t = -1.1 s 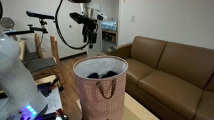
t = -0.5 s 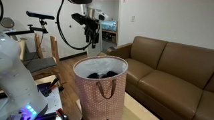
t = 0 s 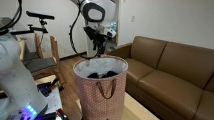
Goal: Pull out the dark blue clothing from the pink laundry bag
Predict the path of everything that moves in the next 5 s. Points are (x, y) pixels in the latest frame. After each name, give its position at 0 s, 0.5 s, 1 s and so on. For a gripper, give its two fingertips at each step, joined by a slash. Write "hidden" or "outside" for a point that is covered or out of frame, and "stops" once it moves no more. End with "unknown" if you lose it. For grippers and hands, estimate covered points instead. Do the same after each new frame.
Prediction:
dark blue clothing: (103, 79) (103, 79) (103, 79) (103, 79) (103, 80) (103, 81) (103, 81) (103, 82) (103, 83) (105, 77) (106, 66)
gripper: (99, 57)/(95, 51) (103, 72)/(99, 65) (106, 78)/(102, 72) (108, 81)/(104, 74) (104, 89)/(101, 81) (103, 89)/(102, 85) (103, 87)/(103, 87) (103, 84)/(103, 84) (102, 79)/(102, 78) (104, 74)/(104, 73) (104, 58)/(104, 57)

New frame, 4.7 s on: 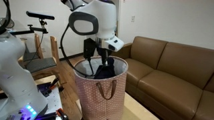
dark blue clothing: (105, 75) (107, 62) (110, 52) (122, 65) (127, 83) (128, 97) (131, 108) (134, 118) (134, 119) (132, 119) (132, 119)
gripper: (105, 70)/(105, 69) (103, 50)/(103, 49) (109, 39)/(108, 38) (129, 63)/(128, 61) (142, 85)/(141, 83) (142, 100)/(141, 98) (142, 118)/(141, 116) (141, 117)/(140, 116) outside/(138, 117) outside/(139, 115) outside/(148, 109)

